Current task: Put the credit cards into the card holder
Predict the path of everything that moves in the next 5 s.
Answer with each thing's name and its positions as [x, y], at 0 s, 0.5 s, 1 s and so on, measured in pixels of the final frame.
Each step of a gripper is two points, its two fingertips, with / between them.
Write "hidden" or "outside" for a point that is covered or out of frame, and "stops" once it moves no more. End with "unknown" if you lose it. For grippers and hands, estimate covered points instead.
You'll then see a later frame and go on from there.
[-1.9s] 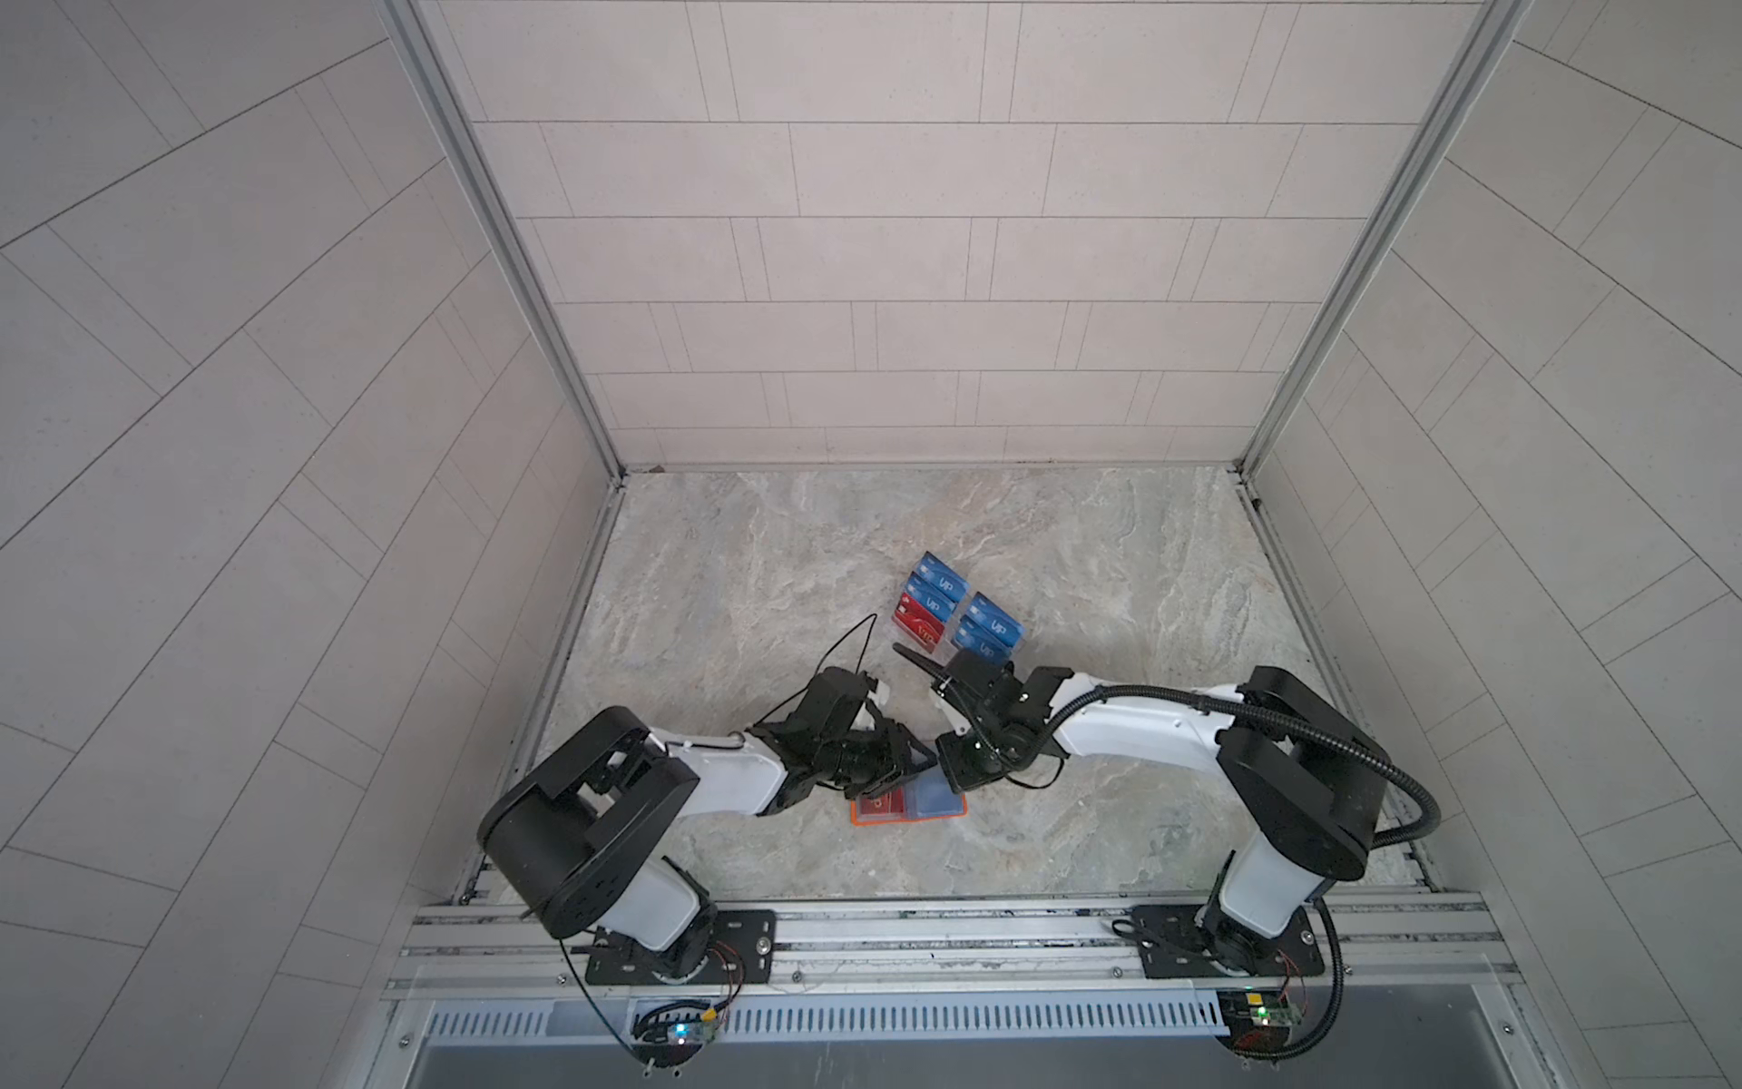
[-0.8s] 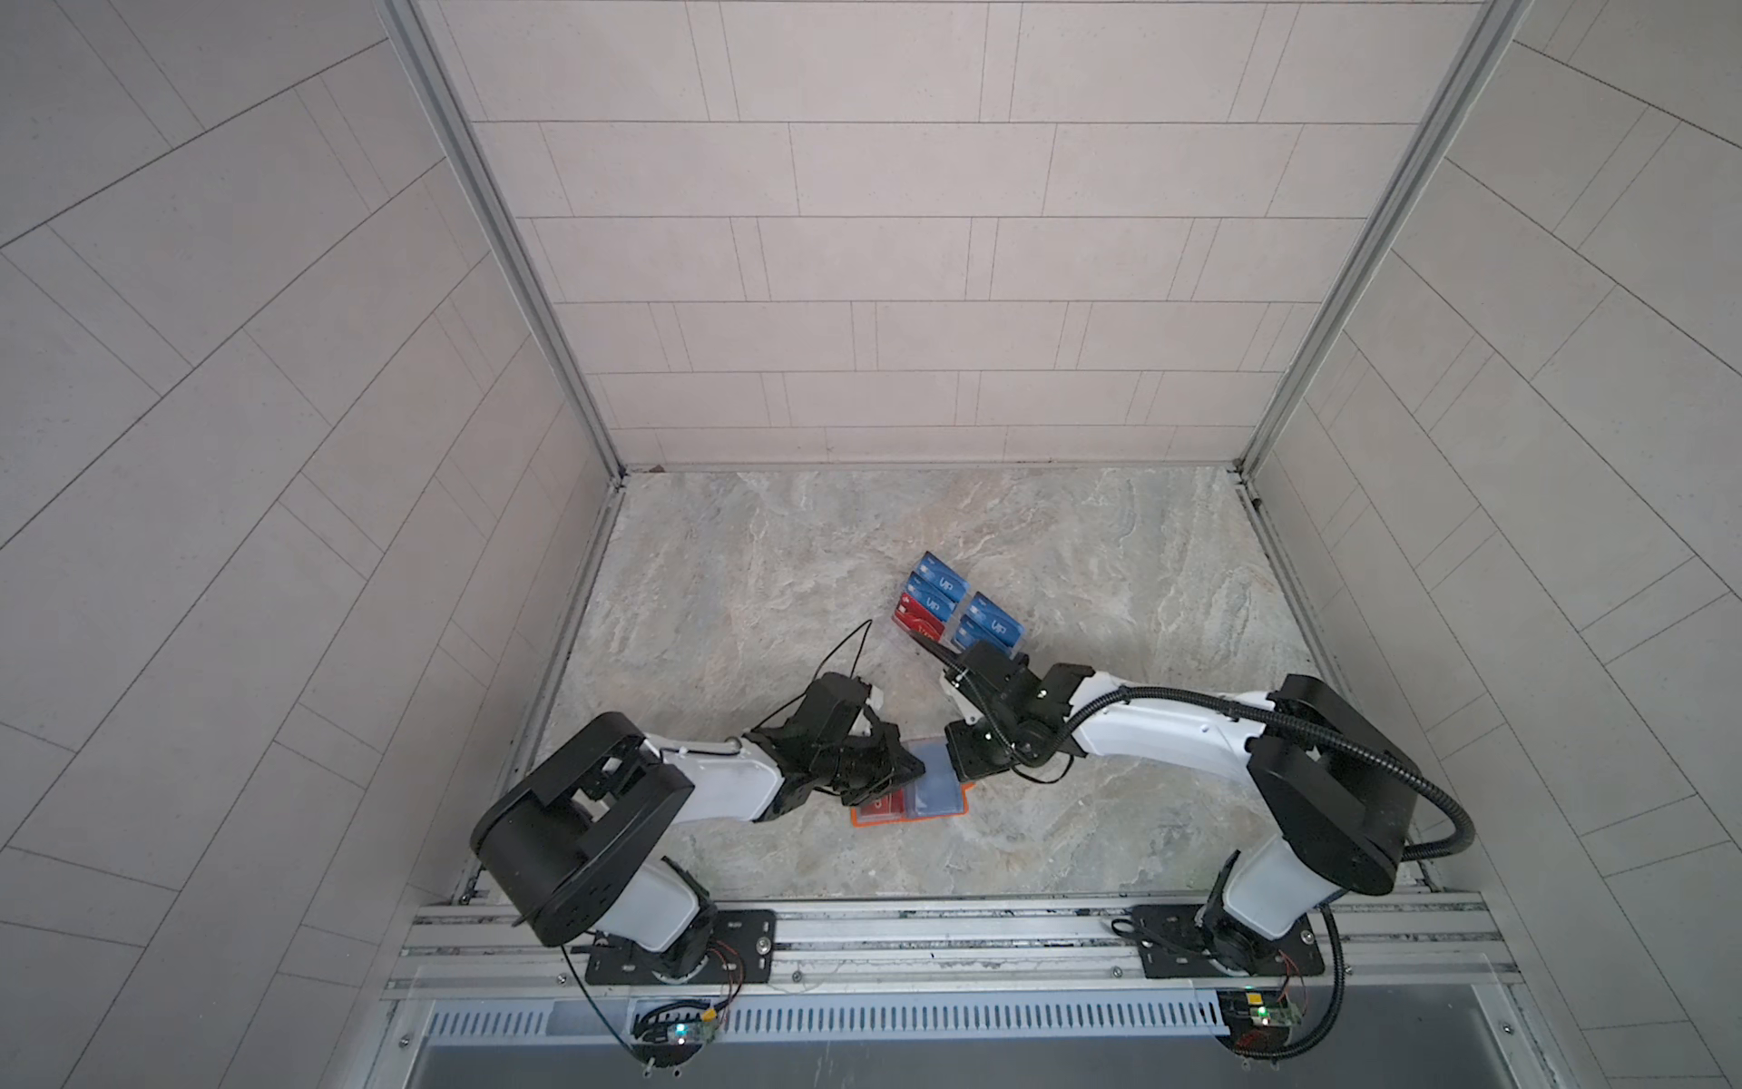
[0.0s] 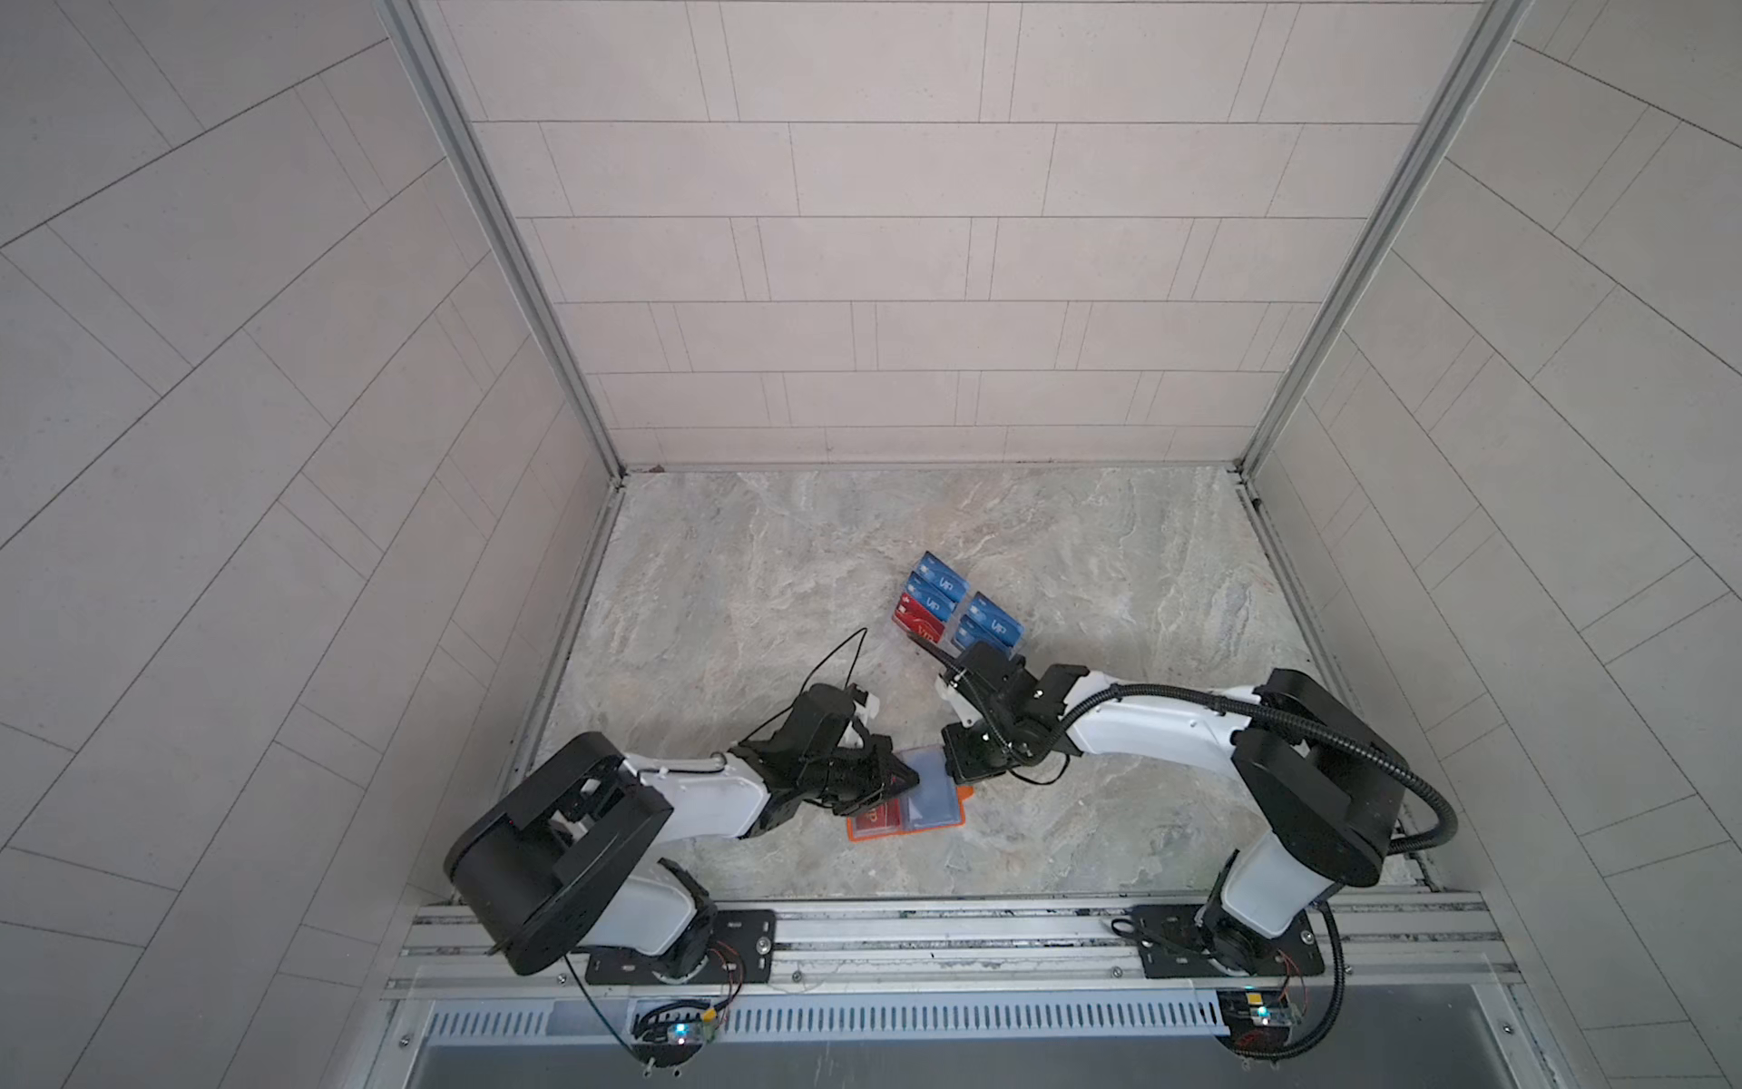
left gripper: [920, 776]/[912, 784] [920, 776]/[912, 787] [917, 780]/[910, 790] [915, 784]/[909, 792] [917, 787]/[909, 795] [917, 787]/[909, 795] [915, 786]/[907, 797] [917, 767]/[911, 790] [896, 770]/[891, 790] [855, 780]/[847, 801] [847, 781]/[839, 803]
right gripper: [953, 779]/[964, 784] [955, 784]/[966, 790] [951, 783]/[963, 790] [947, 782]/[961, 790] [945, 787]/[958, 792] [949, 790]/[960, 796] [938, 797]/[949, 803] [927, 793]/[940, 798] [918, 799]/[930, 807] [891, 808]/[907, 816] [883, 813]/[899, 821]

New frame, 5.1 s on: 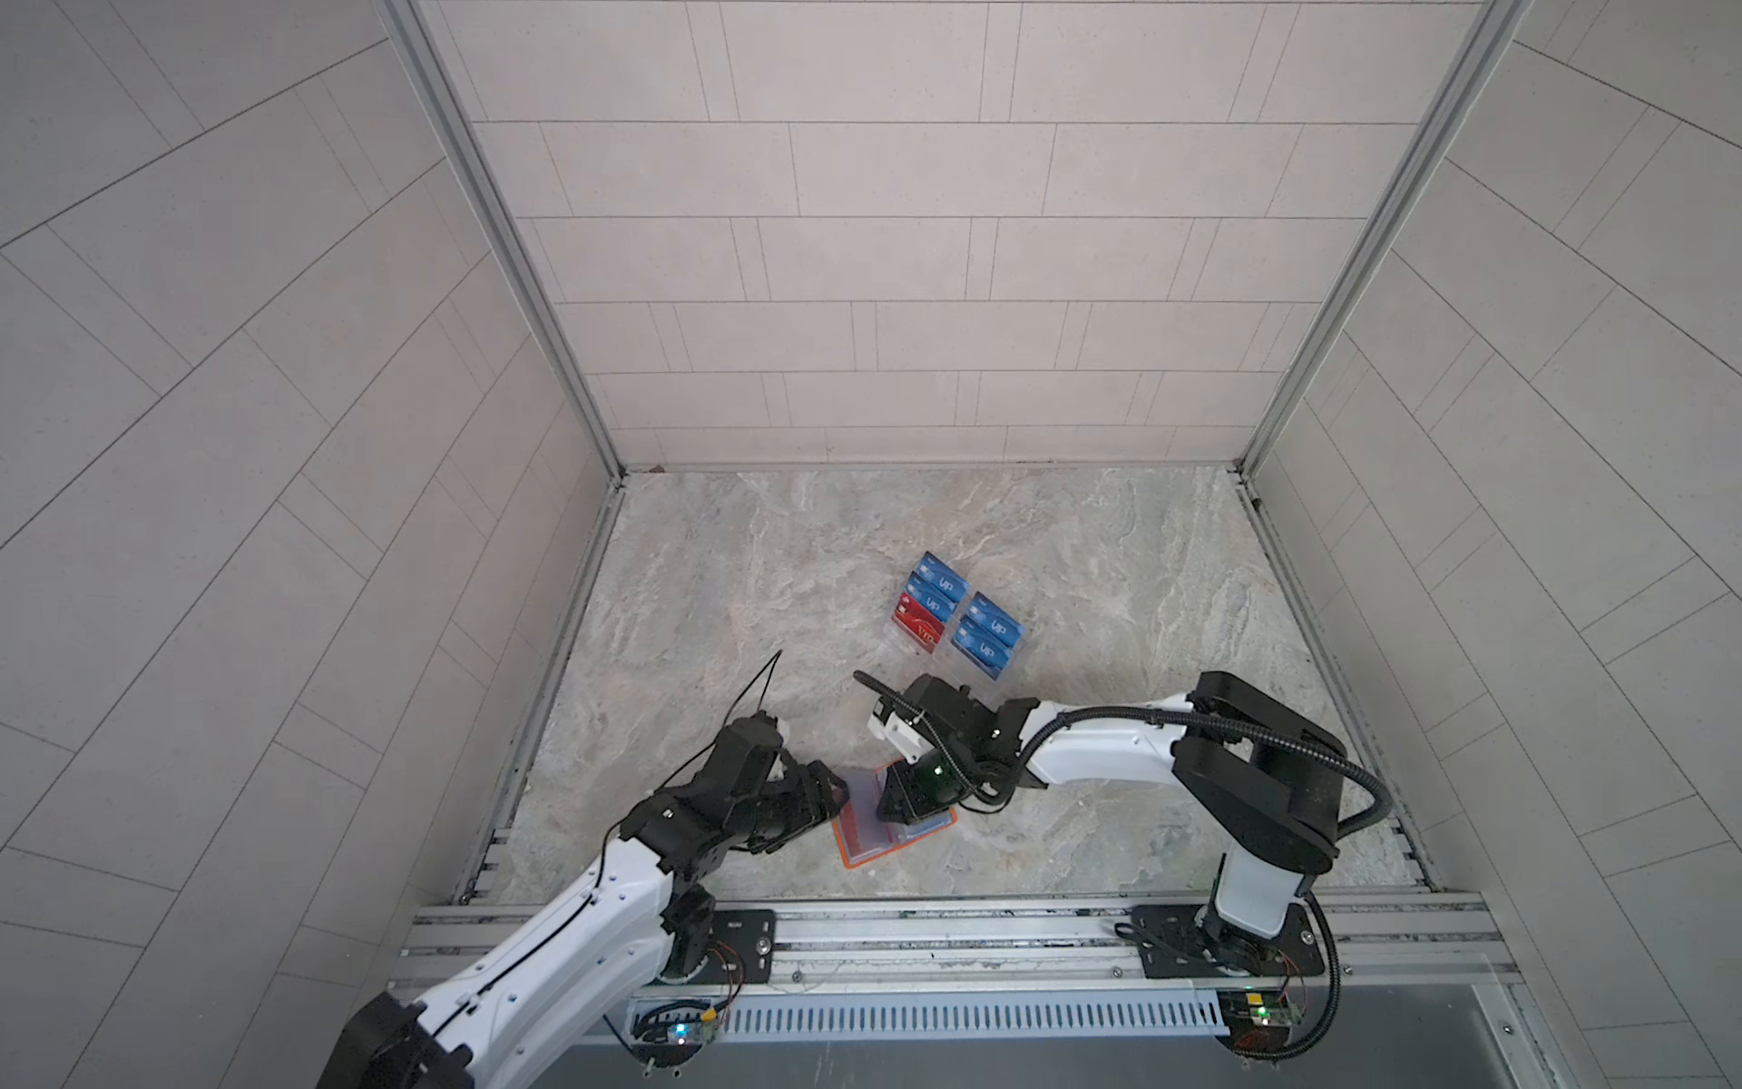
left gripper: [846, 781]/[838, 803] [833, 781]/[825, 803] [863, 775]/[850, 797] [876, 757]/[863, 779] [874, 749]/[864, 771] [863, 750]/[853, 773] [851, 751]/[843, 775] stops
right gripper: [882, 814]/[898, 822] [874, 814]/[890, 822] [879, 812]/[895, 821] [889, 801]/[904, 810] [889, 767]/[905, 778] [895, 695]/[910, 706] [901, 622]/[915, 633] stops

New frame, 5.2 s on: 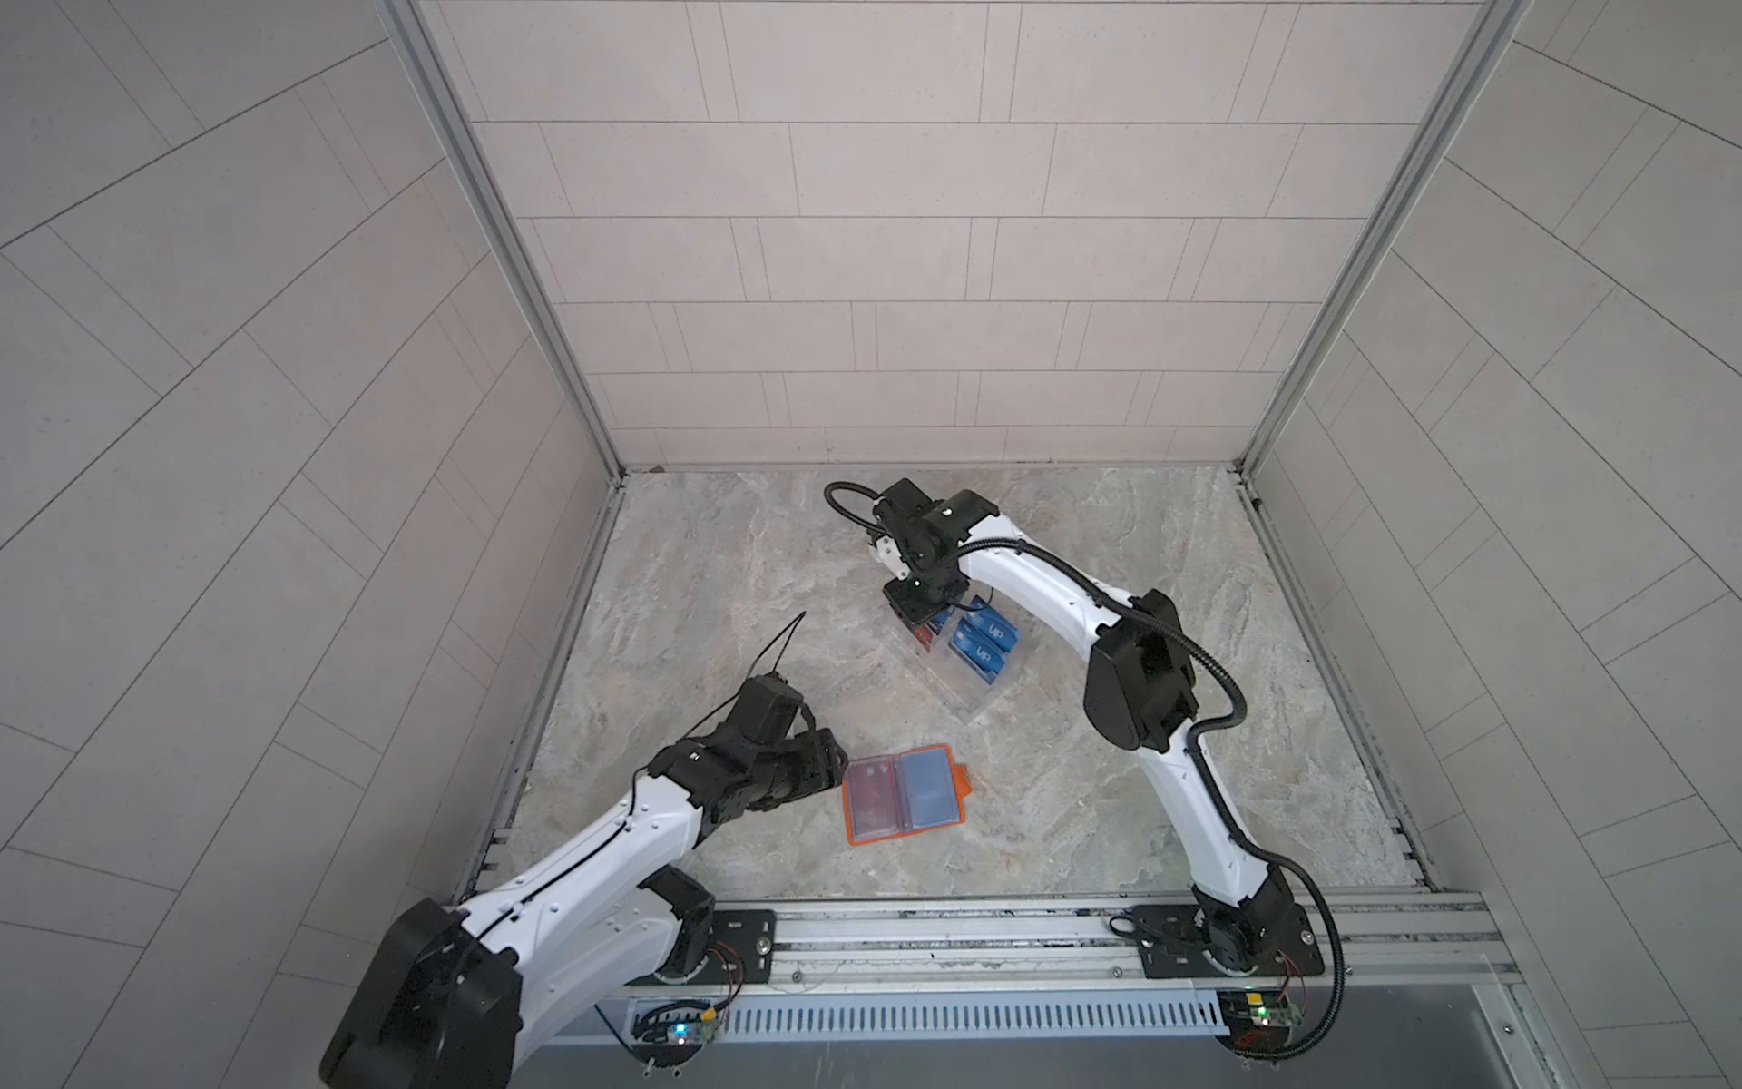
red credit card: [912, 621] [911, 619] [908, 654] [915, 741] [915, 766] [915, 784] stops
left gripper: [844, 754]/[838, 779] [842, 751]/[837, 776] [839, 739]/[834, 767] [861, 749]/[855, 776] [888, 763]/[877, 787] stops
right gripper: [898, 610]/[912, 621] [901, 607]/[914, 617] [916, 645]/[924, 653] [923, 727]/[931, 735] [923, 753]/[931, 760] [923, 773]/[931, 779] [925, 779]/[934, 784] [923, 784]/[931, 790] stops

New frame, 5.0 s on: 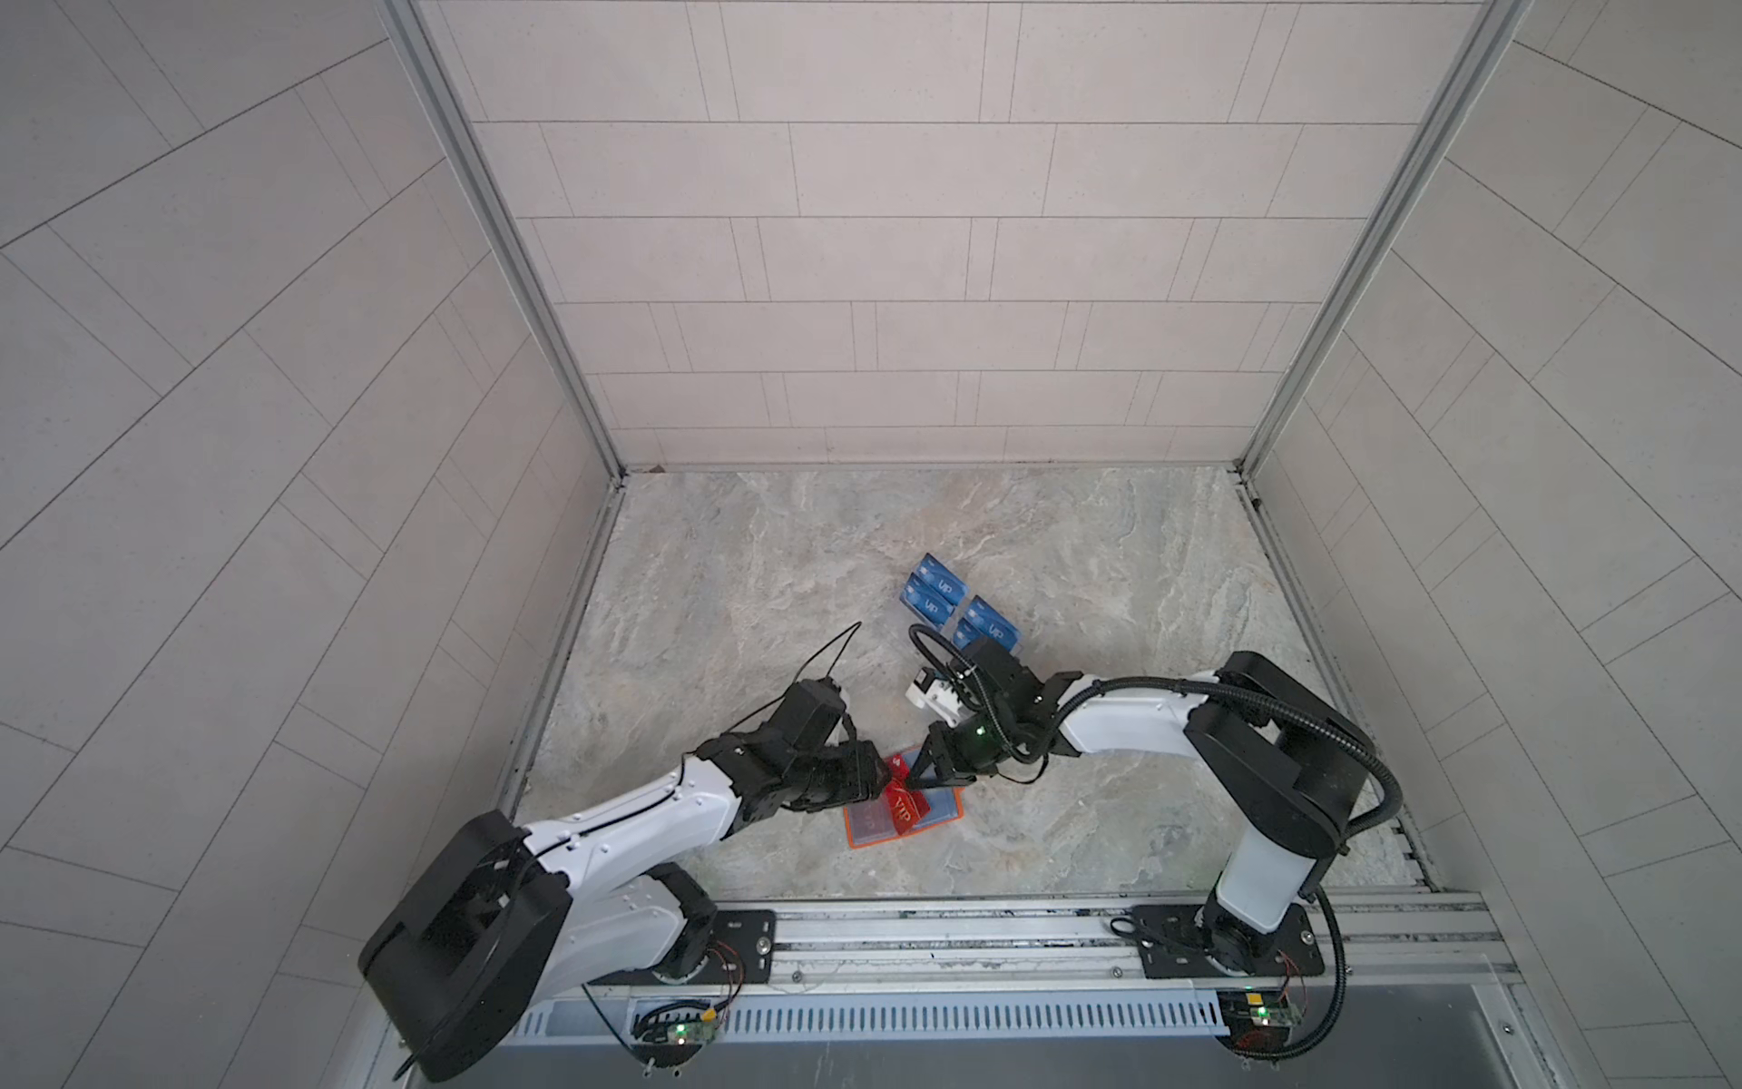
right gripper: [909, 781]/[917, 787] [903, 776]/[911, 781] [899, 778]/[907, 783] [901, 786]/[910, 792] [898, 796]/[909, 804] [886, 799]/[899, 807] [897, 797]/[910, 807] [926, 784]/[940, 793] [955, 782]/[967, 790] [963, 797]/[974, 805] [970, 807]/[983, 817]

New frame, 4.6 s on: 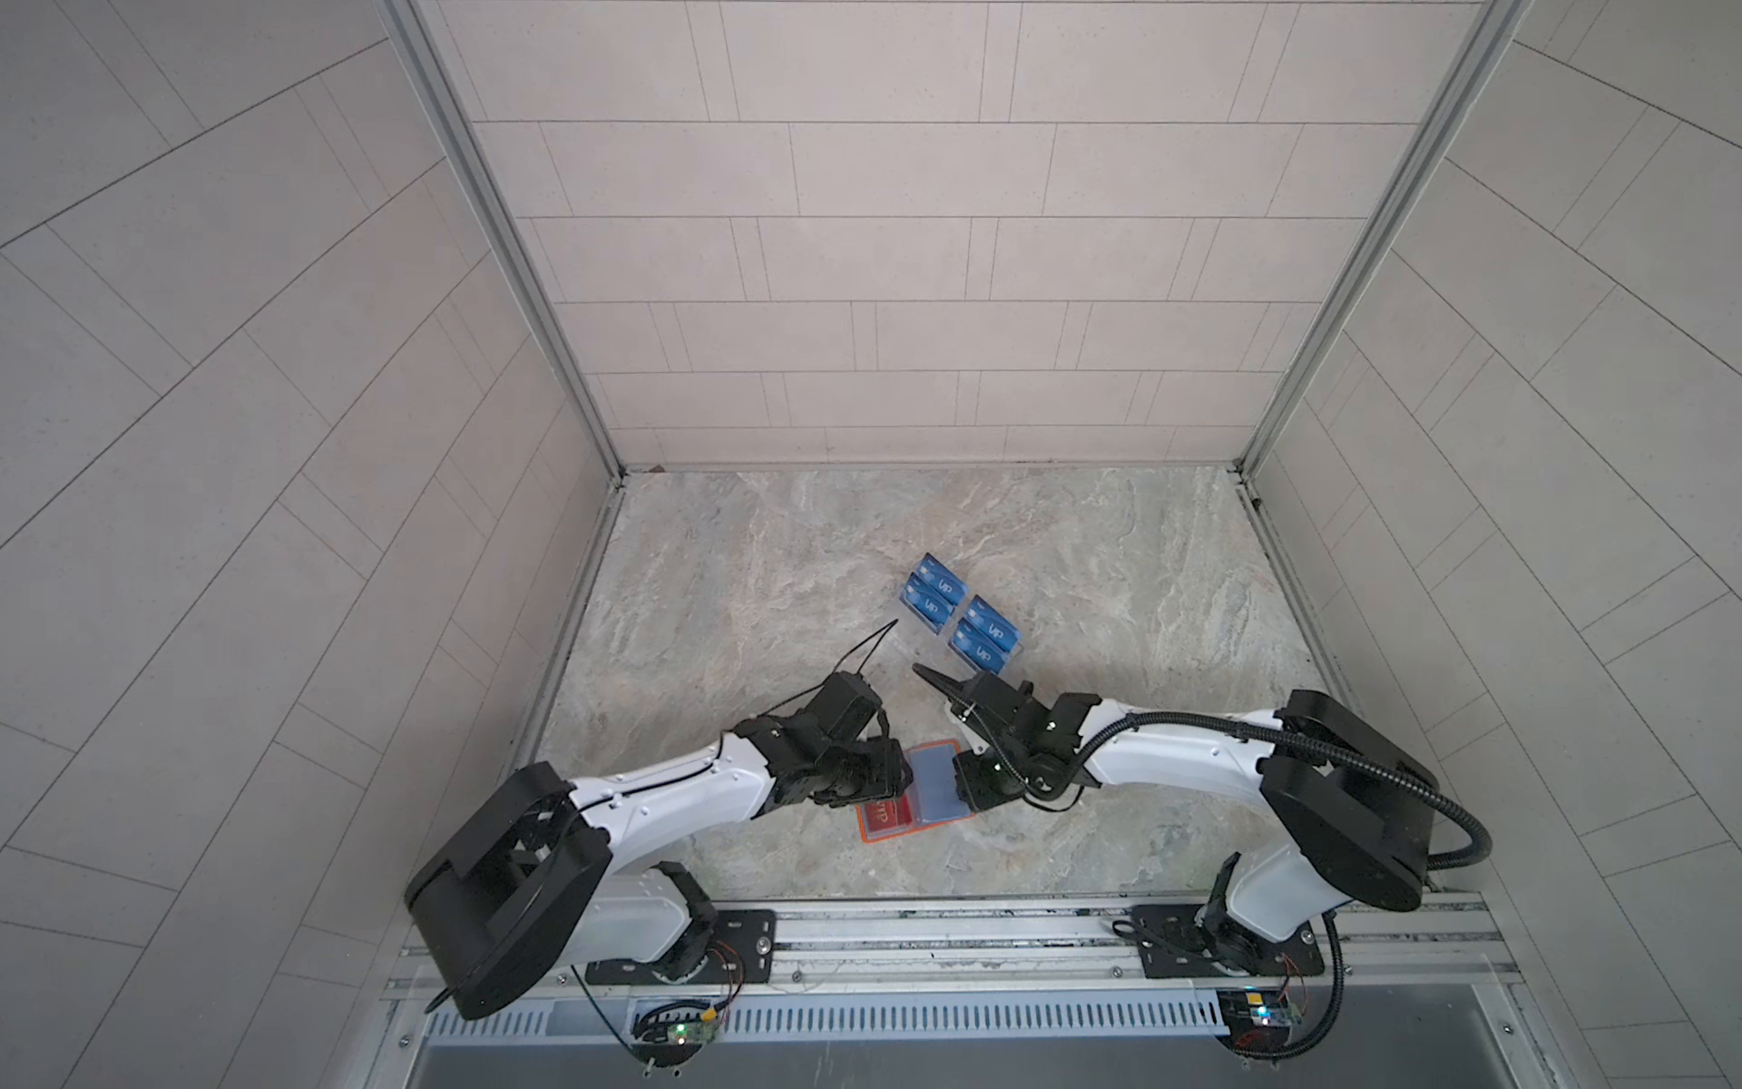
left gripper: [909, 768]/[901, 792] [906, 770]/[898, 795] [925, 767]/[907, 790] [939, 765]/[915, 787] [941, 765]/[915, 788] [944, 766]/[917, 790] [939, 769]/[914, 790] [926, 774]/[912, 790] stops

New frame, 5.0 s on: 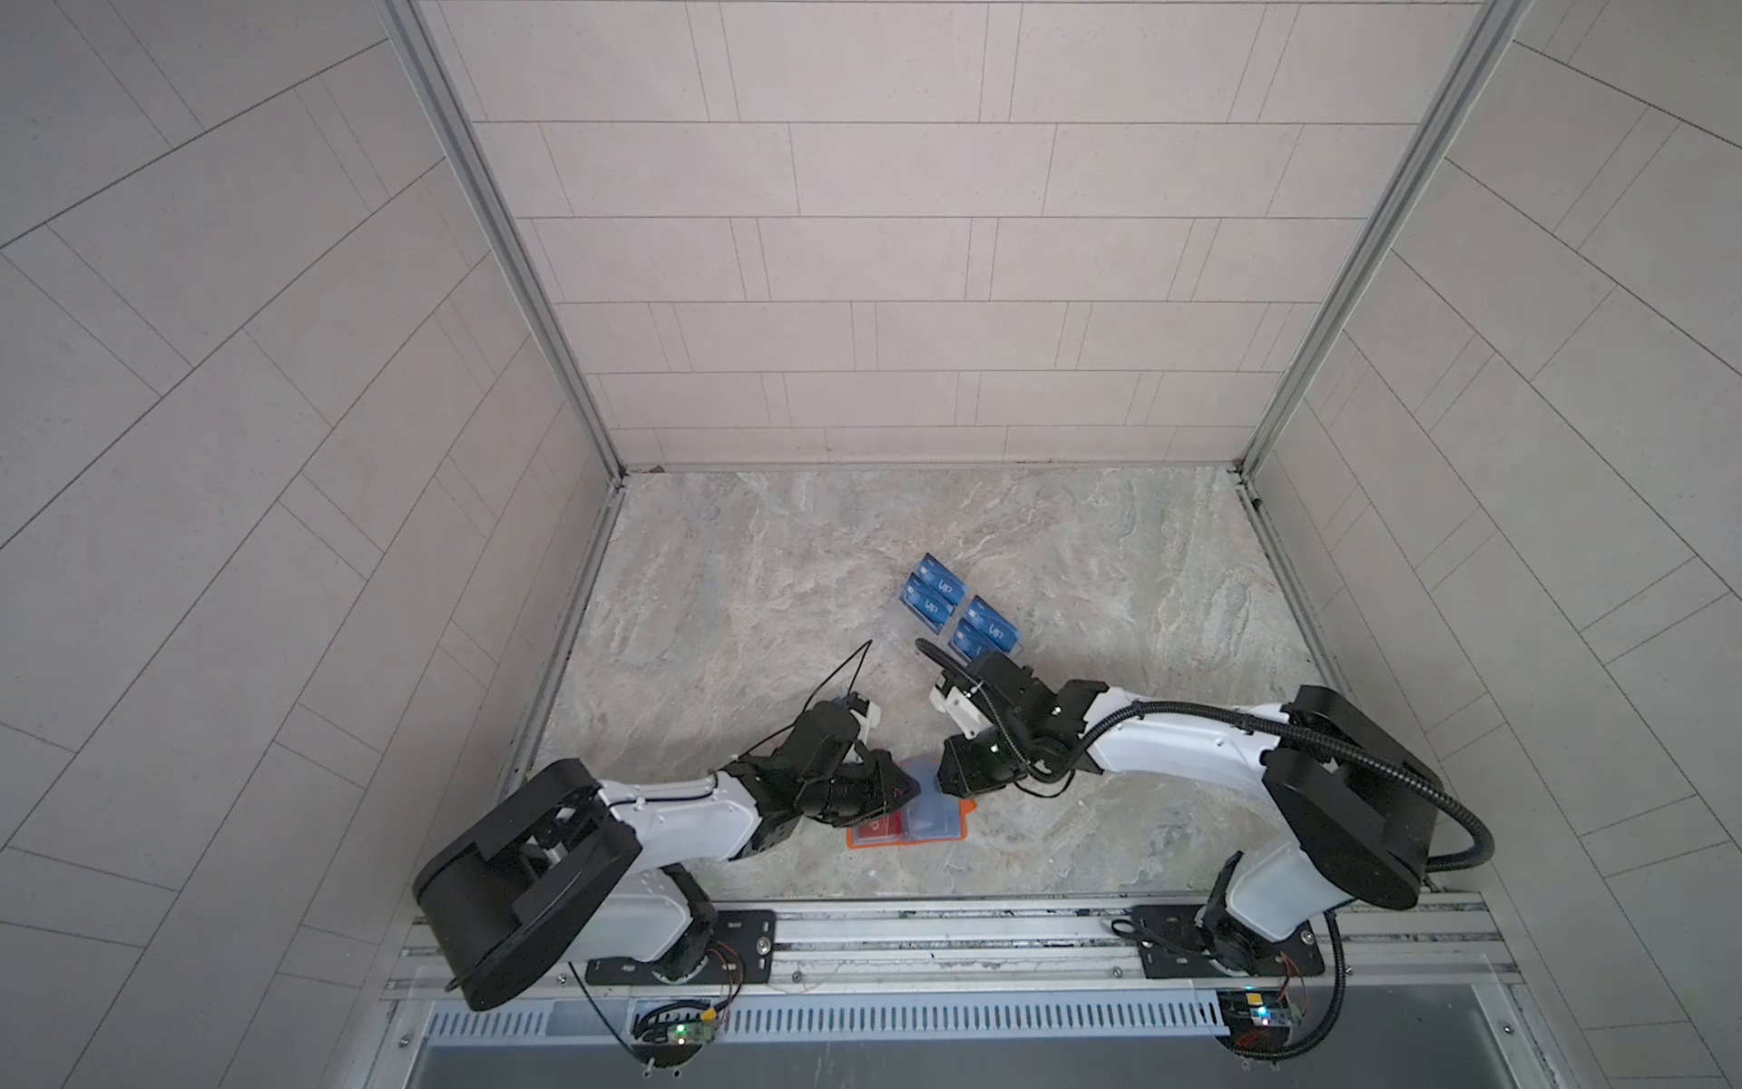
left gripper: [920, 784]/[909, 795] [922, 769]/[909, 791] [873, 758]/[862, 786] [853, 774]/[842, 797] [867, 770]/[858, 792] stops
right gripper: [942, 787]/[955, 795] [931, 789]/[944, 797] [906, 797]/[919, 806] [890, 798]/[903, 806] [909, 684]/[925, 697] [937, 644]/[953, 657] [965, 628]/[982, 642] [967, 631]/[983, 645] [964, 634]/[978, 648] [964, 637]/[973, 646] [959, 626]/[967, 634]

